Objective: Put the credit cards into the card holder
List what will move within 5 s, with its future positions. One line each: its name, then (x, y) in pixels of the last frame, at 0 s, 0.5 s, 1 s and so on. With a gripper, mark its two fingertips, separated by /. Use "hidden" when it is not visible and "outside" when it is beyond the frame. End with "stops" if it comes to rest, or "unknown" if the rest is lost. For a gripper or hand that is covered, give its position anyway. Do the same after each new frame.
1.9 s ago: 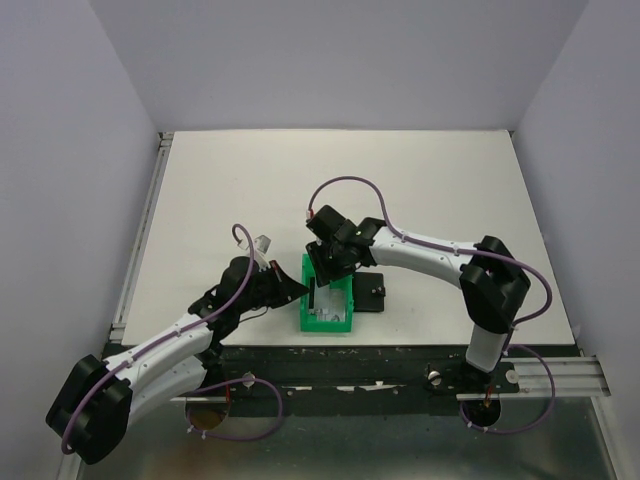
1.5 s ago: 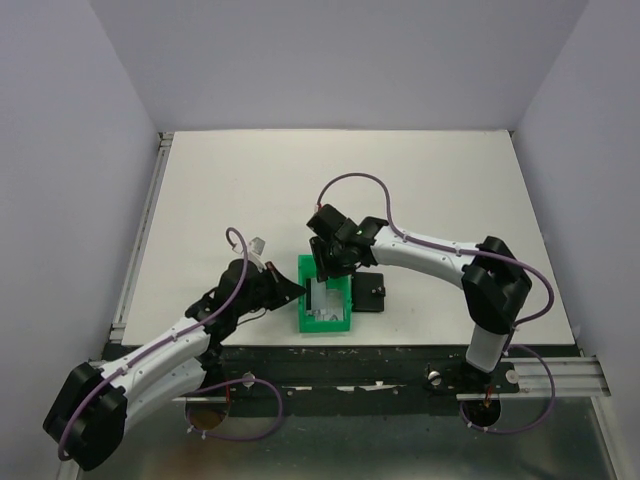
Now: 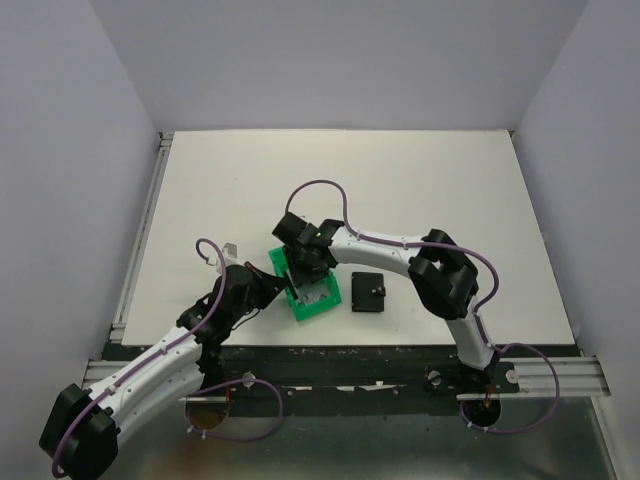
robot's right gripper: (299, 284)/(312, 280) (297, 286)/(308, 283) (290, 281)/(299, 279) (296, 279)/(307, 275) (300, 283)/(313, 279) (294, 286)/(307, 282) (294, 286)/(306, 282) (295, 285)/(305, 282) (297, 285)/(305, 283) (289, 283)/(296, 281) (290, 288)/(294, 287)

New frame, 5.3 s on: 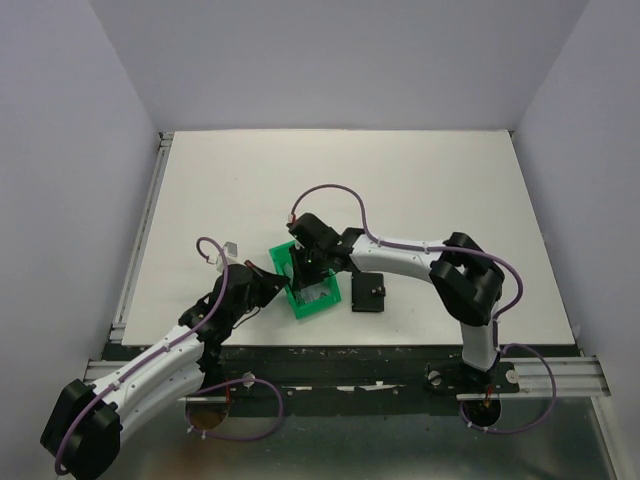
green plastic bin: (305, 279) (305, 272) (304, 265) stops
grey card with black stripe: (303, 283) (309, 272) (315, 261) (314, 260) (311, 261) (311, 258) (307, 248) (303, 244) (302, 243) (306, 246) (313, 251)
grey patterned card: (313, 291) (314, 282) (315, 273) (315, 271) (315, 270) (316, 269) (312, 261) (313, 262) (310, 272) (305, 276) (305, 276)
robot's left gripper: (288, 279)/(288, 279) (286, 266)/(286, 266) (273, 264)/(291, 256) (277, 245)/(294, 242) (294, 244)/(301, 244) (301, 242)/(301, 242) (296, 232)/(296, 232) (295, 229)/(295, 229) (292, 228)/(292, 228) (299, 232)/(299, 232) (305, 233)/(305, 233)
robot's right gripper: (294, 288)/(294, 288) (310, 266)/(310, 266) (320, 266)/(320, 266) (315, 269)/(315, 269) (313, 268)/(313, 268) (314, 267)/(314, 267) (309, 256)/(309, 256) (307, 251)/(312, 252) (306, 250)/(315, 251) (308, 248)/(317, 248) (313, 251)/(317, 251)

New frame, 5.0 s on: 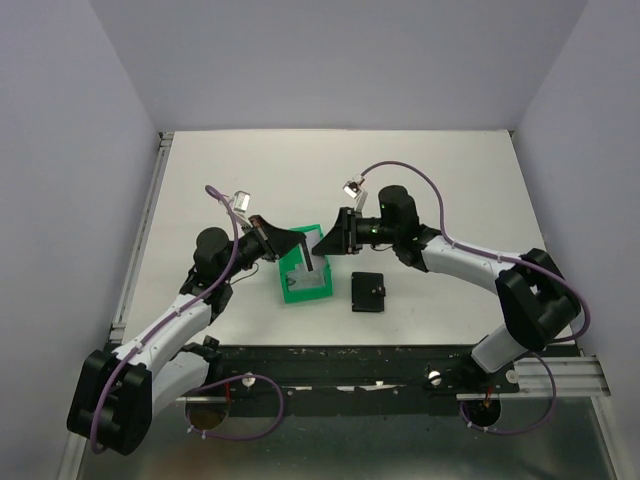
green plastic bin: (304, 264) (304, 264) (304, 264) (304, 264) (304, 264) (298, 256) (283, 240) (271, 235) (264, 233) stops
grey card with black stripe: (313, 251) (316, 252) (334, 253) (357, 253) (372, 266) (378, 271) (383, 274) (380, 278) (393, 284) (387, 286) (373, 285)
grey patterned card: (305, 276) (305, 276) (305, 276) (305, 276) (305, 276) (299, 268) (286, 253) hidden hidden hidden hidden
robot's left gripper: (304, 233)/(304, 233) (308, 235)/(308, 235) (308, 236)/(309, 236) (292, 237)/(300, 236) (275, 258)/(287, 256) (282, 263)/(282, 263) (253, 236)/(255, 235) (257, 230)/(270, 227) (306, 245)/(320, 246) (316, 249)/(329, 249) (313, 253)/(326, 253)
robot's right gripper: (313, 251)/(317, 250) (315, 252)/(317, 251) (319, 252)/(319, 252) (358, 251)/(358, 251) (373, 265)/(373, 265) (377, 268)/(377, 268) (388, 274)/(388, 274) (377, 277)/(377, 277) (397, 281)/(397, 281) (382, 271)/(382, 271) (373, 282)/(373, 282)

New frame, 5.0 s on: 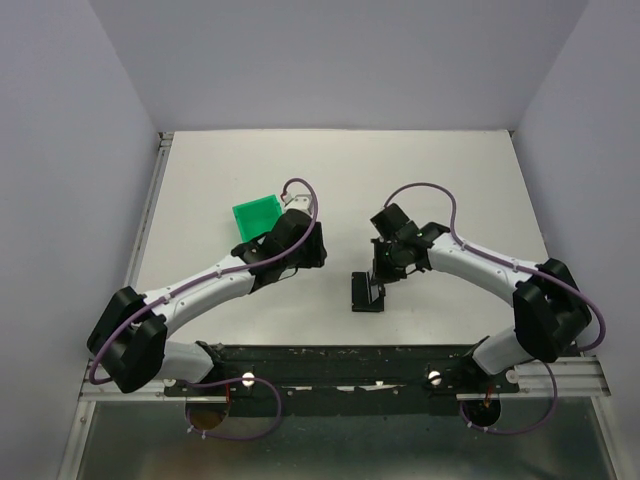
grey card with black stripe: (373, 285) (392, 288) (389, 288) (386, 287) (382, 284) (371, 279) (359, 278) (356, 281) (357, 284) stops
robot's left gripper: (313, 252)/(326, 253) (313, 253)/(326, 254) (317, 255)/(329, 256) (325, 264)/(329, 264) (340, 294)/(340, 294) (344, 295)/(344, 295) (346, 295)/(346, 295) (344, 295)/(344, 295) (329, 300)/(329, 300) (343, 274)/(343, 274) (355, 273)/(355, 273)
robot's right gripper: (373, 282)/(373, 282) (395, 287)/(395, 287) (391, 288)/(391, 288) (385, 285)/(385, 285) (380, 285)/(380, 285) (368, 283)/(368, 283) (349, 281)/(349, 281) (352, 285)/(352, 285) stops

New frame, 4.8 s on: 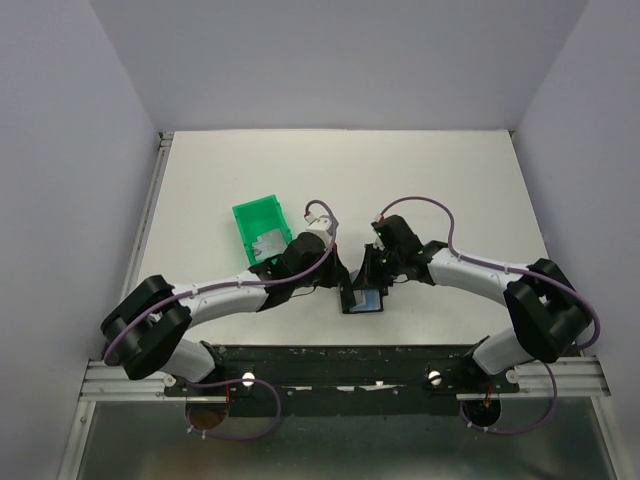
grey card with black stripe: (359, 286) (359, 287) (358, 289) (367, 287) (376, 285) (384, 286) (385, 288) (384, 288) (384, 289) (381, 290) (376, 289)
robot's left gripper: (349, 272)/(349, 272) (353, 278)/(353, 278) (335, 294)/(335, 294) (337, 294)/(337, 294) stops
robot's right gripper: (353, 287)/(353, 287) (354, 288)/(354, 288) (355, 290)/(355, 290) (365, 285)/(365, 285) (374, 281)/(374, 281) (384, 284)/(384, 284) (384, 287)/(384, 287) (383, 287)/(383, 287) (383, 290)/(383, 290) (379, 289)/(379, 289) (373, 288)/(373, 288)

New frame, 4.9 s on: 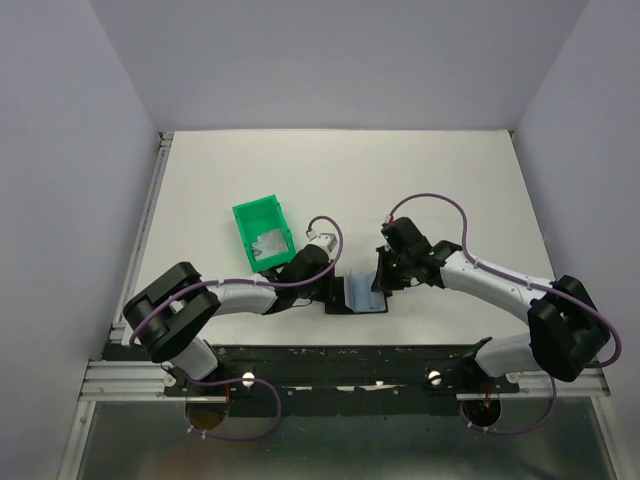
grey card with black stripe: (377, 289) (367, 288) (355, 291) (350, 293) (350, 291) (362, 290) (361, 291) (357, 292) (355, 293) stops
robot's left gripper: (341, 291)/(341, 291) (341, 291)/(341, 291) (340, 291)/(340, 291) (327, 285)/(327, 285) (333, 289)/(333, 289) (333, 293)/(333, 293) (332, 294)/(332, 294) (331, 294)/(331, 294) (327, 293)/(327, 293) (318, 293)/(318, 293) (321, 293)/(321, 293)
robot's right gripper: (373, 288)/(373, 288) (361, 286)/(361, 286) (346, 291)/(346, 291) (345, 292)/(345, 292) (346, 289)/(346, 289) (357, 288)/(357, 288) (358, 291)/(358, 291) (351, 291)/(351, 291) stops

